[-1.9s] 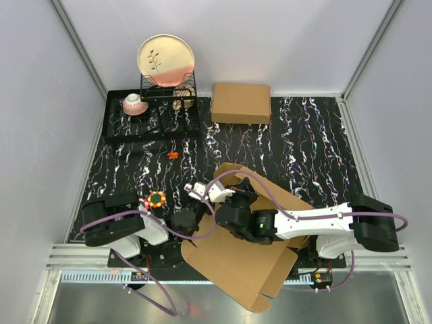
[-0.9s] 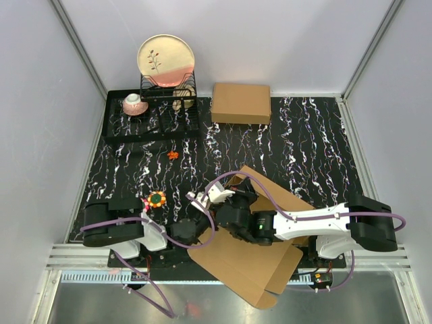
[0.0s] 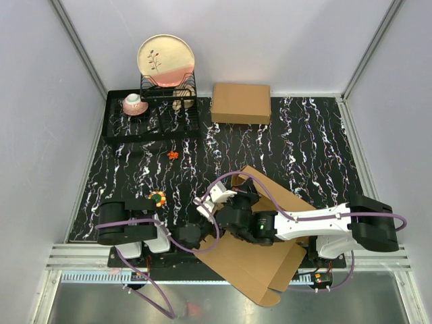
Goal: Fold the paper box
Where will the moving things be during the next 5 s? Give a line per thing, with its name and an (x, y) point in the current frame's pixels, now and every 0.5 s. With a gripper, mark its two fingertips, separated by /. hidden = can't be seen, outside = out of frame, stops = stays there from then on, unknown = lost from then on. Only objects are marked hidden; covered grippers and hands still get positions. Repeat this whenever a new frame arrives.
unfolded brown cardboard box: (254, 236) (254, 236) (253, 236) (253, 236) (253, 236) (252, 234) (252, 234) (252, 233) (252, 231) (252, 229) (252, 224)
robot's left gripper: (225, 212)/(232, 217) (214, 199)/(225, 206) (208, 193)/(221, 200) (218, 191)/(234, 201) (228, 184)/(243, 195) (235, 182)/(246, 190) (240, 185)/(242, 186) (241, 183)/(244, 186) (243, 184)/(243, 184) (241, 180)/(241, 180) (236, 176)/(236, 176)
robot's right gripper: (249, 177)/(249, 177) (249, 177)/(249, 177) (249, 179)/(249, 179) (250, 179)/(250, 179) (250, 179)/(250, 179) (251, 180)/(251, 180) (252, 180)/(252, 180) (252, 180)/(252, 180) (252, 180)/(253, 179) (247, 178)/(254, 173) (246, 173)/(255, 166)

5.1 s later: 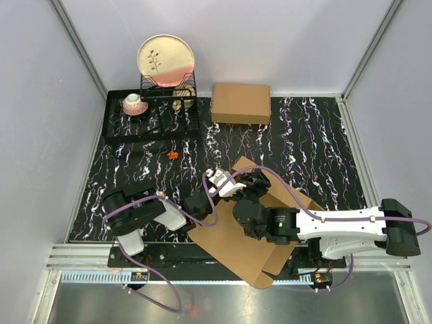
unfolded brown cardboard box: (252, 222) (248, 217) (246, 217) (246, 219) (246, 218) (246, 217) (246, 217) (245, 216) (244, 214) (242, 209) (241, 203)
robot's left gripper: (235, 174)/(235, 174) (228, 173)/(228, 173) (223, 174)/(223, 174) (221, 174)/(224, 175) (217, 170)/(226, 174) (221, 166)/(225, 168) (224, 166)/(225, 167) (225, 165)/(225, 165) (220, 164)/(220, 164) (214, 164)/(214, 164) (208, 159)/(208, 159)
robot's right gripper: (244, 174)/(255, 165) (244, 167)/(263, 157) (250, 153)/(264, 148) (239, 153)/(252, 149) (239, 154)/(252, 150) (239, 154)/(251, 151) (240, 154)/(252, 151) (239, 154)/(251, 151) (239, 154)/(253, 149) (232, 153)/(246, 148) (260, 144)/(280, 141)

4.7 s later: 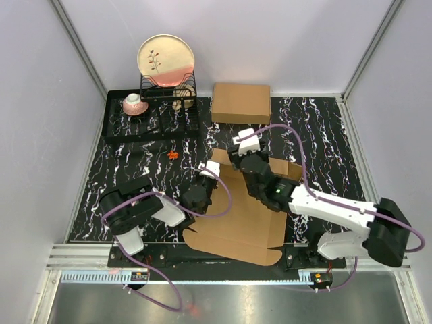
unfolded brown cardboard box: (242, 207) (240, 201) (239, 197) (240, 202) (242, 201) stops
robot's left gripper: (212, 161)/(212, 161) (205, 157)/(205, 157) (207, 152)/(207, 152) (210, 158)/(210, 158) (210, 157)/(210, 157) (214, 156)/(214, 156) stops
robot's right gripper: (237, 149)/(254, 144) (273, 151)/(294, 150) (280, 159)/(300, 160) (283, 156)/(301, 157) (300, 160)/(316, 165) (291, 159)/(307, 162) (290, 162)/(303, 164) (293, 172)/(302, 174) (298, 172)/(298, 172) (290, 169)/(290, 169) (279, 168)/(279, 168)

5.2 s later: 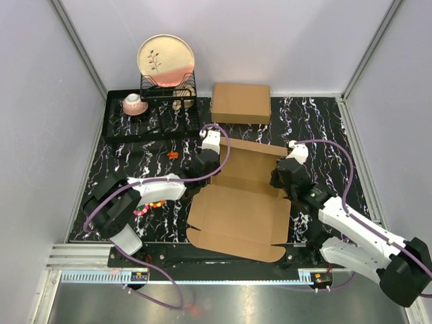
unfolded brown cardboard box: (243, 200) (244, 200) (244, 200) (244, 199) (246, 197) (247, 195) (249, 193) (250, 189) (251, 186) (253, 183) (249, 187)
robot's right gripper: (273, 172)/(273, 172) (270, 168)/(280, 170) (303, 152)/(303, 152) (305, 173)/(305, 173) (291, 174)/(292, 174) (281, 172)/(293, 176) (274, 164)/(289, 167) (274, 160)/(282, 161) (268, 155)/(282, 157) (273, 151)/(277, 151) (274, 153)/(288, 156)

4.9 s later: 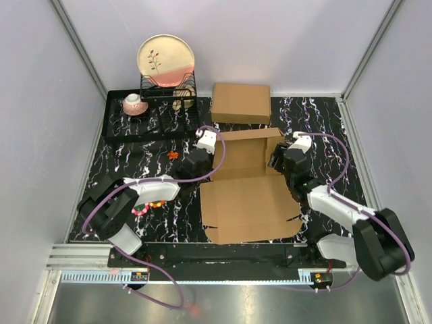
unfolded brown cardboard box: (249, 187) (246, 190) (246, 191) (244, 192) (244, 194) (240, 200) stops
robot's right gripper: (273, 154)/(287, 157) (272, 156)/(287, 159) (270, 157)/(283, 159) (279, 163)/(282, 163) (278, 161)/(283, 162) (272, 163)/(288, 166) (271, 160)/(290, 162) (274, 177)/(291, 180) (270, 171)/(282, 174) (268, 169)/(277, 170) (276, 169)/(276, 169)

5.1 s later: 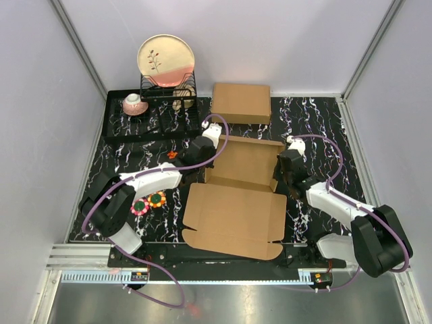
unfolded brown cardboard box: (238, 197) (242, 199) (242, 200) (243, 204) (245, 206) (245, 203) (244, 199) stops
robot's left gripper: (211, 154)/(211, 154) (214, 156)/(214, 156) (216, 156)/(216, 156) (218, 160)/(218, 160) (218, 162)/(218, 162) (215, 157)/(215, 157) (209, 159)/(209, 159) (199, 162)/(213, 167) (192, 162)/(209, 166) (186, 165)/(207, 169) (179, 163)/(201, 165)
robot's right gripper: (277, 169)/(277, 169) (278, 169)/(280, 170) (281, 171)/(281, 171) (282, 175)/(282, 175) (282, 177)/(282, 177) (279, 166)/(283, 167) (273, 167)/(279, 167) (271, 165)/(288, 167) (275, 162)/(295, 166) (268, 150)/(288, 154) (264, 152)/(283, 156)

